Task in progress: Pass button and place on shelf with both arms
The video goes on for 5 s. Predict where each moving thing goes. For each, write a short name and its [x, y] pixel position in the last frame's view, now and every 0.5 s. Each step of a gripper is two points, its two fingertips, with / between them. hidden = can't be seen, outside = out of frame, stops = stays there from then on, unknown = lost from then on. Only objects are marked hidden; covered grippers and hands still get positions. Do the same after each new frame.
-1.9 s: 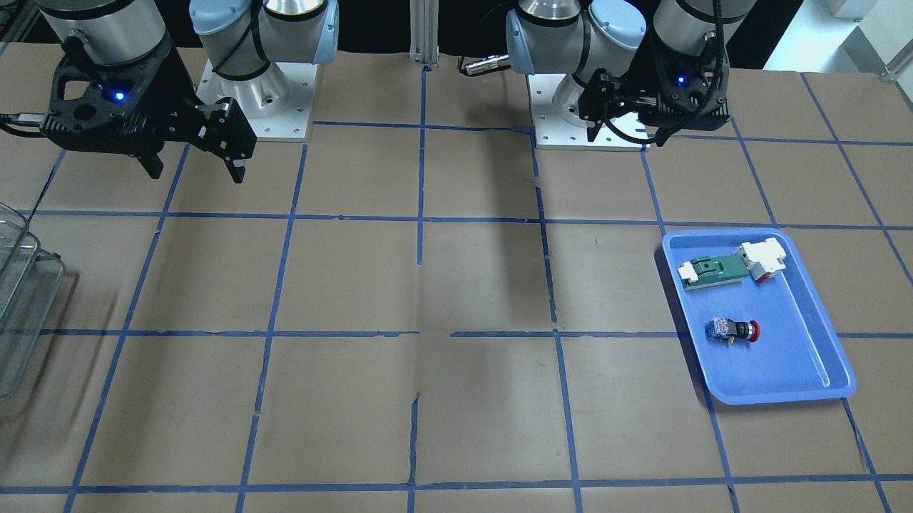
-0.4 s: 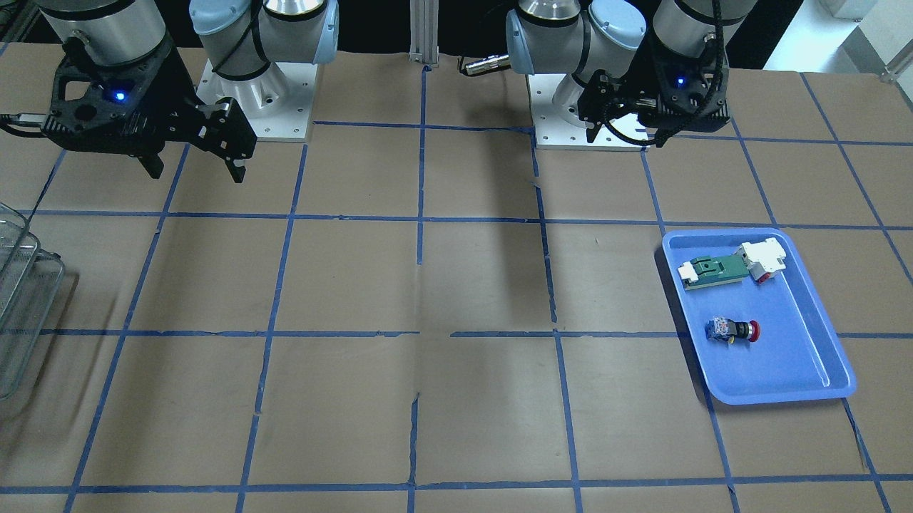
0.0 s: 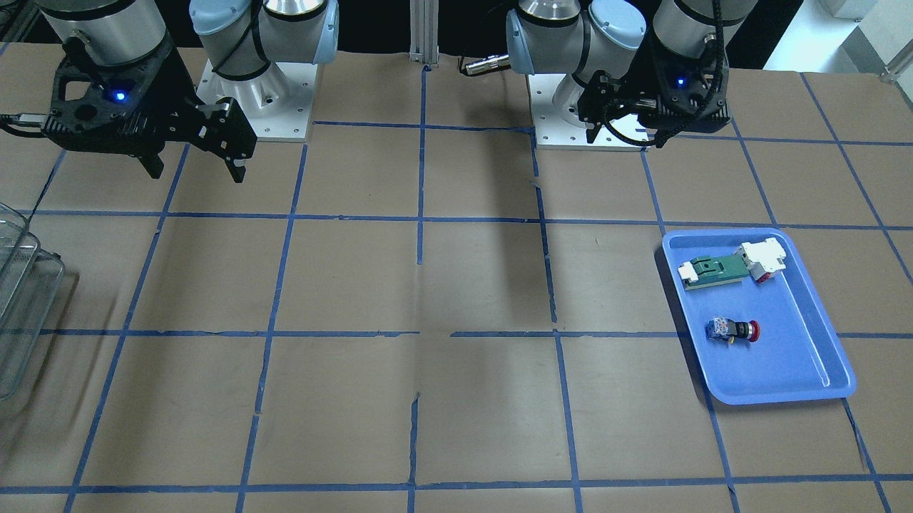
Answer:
red-capped push button: [733, 331] [733, 331] [733, 331] [733, 331] [733, 331] [733, 331] [733, 331] [733, 331] [733, 331] [714, 326] [688, 319]
robot's left gripper: [654, 145]/[592, 141] [702, 173]/[642, 175] [780, 190]/[739, 216] [841, 208]/[829, 248] [820, 246]/[823, 292] [782, 287]/[793, 333] [757, 303]/[770, 349] [748, 307]/[761, 353] [743, 308]/[755, 350] [741, 318]/[746, 338] [746, 311]/[751, 332]

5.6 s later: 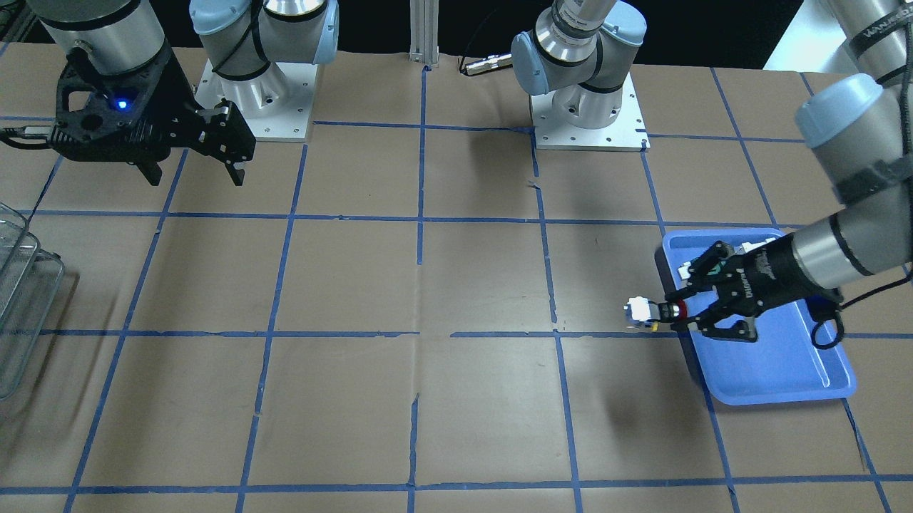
red-capped push button: [655, 311] [547, 282] [424, 246] [346, 221] [324, 209] [317, 202] [310, 194] [307, 191] [304, 187] [300, 185] [284, 189]
robot's left gripper: [670, 301]/[676, 326] [515, 253]/[518, 280] [410, 223]/[412, 251] [363, 207]/[365, 234] [339, 196]/[341, 223] [335, 191]/[337, 217] [330, 184]/[331, 210] [329, 182]/[330, 208] stops
robot's right gripper: [238, 180]/[161, 179] [229, 176]/[150, 188] [211, 161]/[139, 199] [237, 148]/[195, 205] [255, 149]/[240, 208] [286, 169]/[279, 226] [292, 176]/[285, 234] [291, 168]/[286, 227] [295, 175]/[292, 221] [291, 180]/[290, 205] [289, 179]/[287, 204]

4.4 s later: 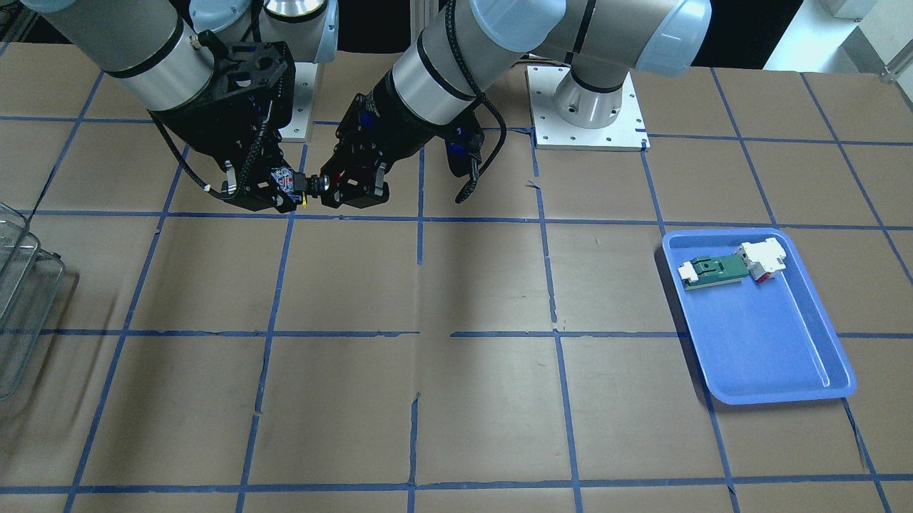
red-capped push button: [302, 184] [287, 188] [272, 192] [257, 197] hidden hidden hidden hidden hidden hidden hidden
robot's left gripper: [328, 179]/[329, 204] [328, 178]/[330, 205] [328, 169]/[331, 205] [378, 190]/[385, 248] [535, 247]/[529, 299] [629, 218]/[588, 249] [669, 200]/[610, 217] [671, 195]/[608, 207] [670, 186]/[606, 194] [672, 168]/[606, 169] [672, 157]/[607, 155]
robot's right gripper: [293, 181]/[291, 206] [289, 179]/[287, 205] [288, 180]/[286, 205] [248, 191]/[243, 217] [81, 216]/[68, 243] outside outside outside outside [59, 189]/outside [197, 168]/[131, 212]

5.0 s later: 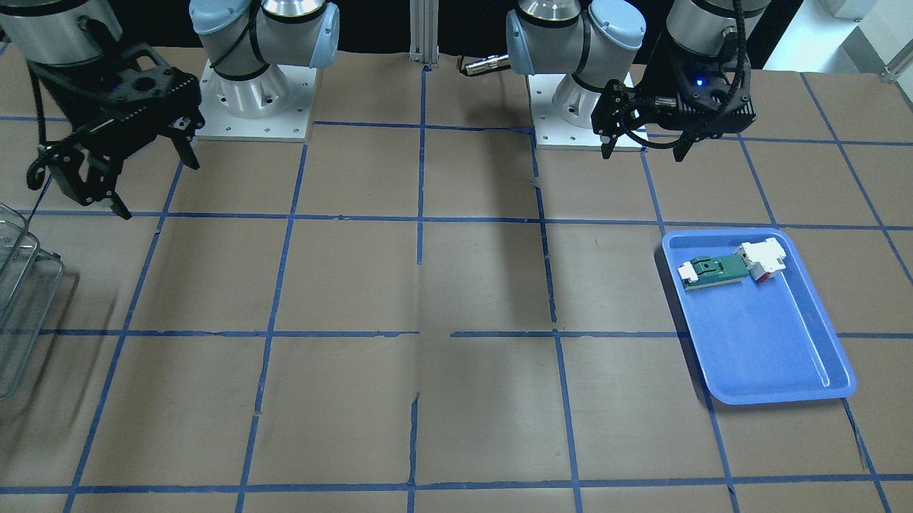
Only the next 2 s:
robot's right gripper: [190, 168]/[124, 214] [229, 167]/[150, 198] [258, 181]/[180, 195] [251, 183]/[177, 186] [246, 183]/[171, 183]

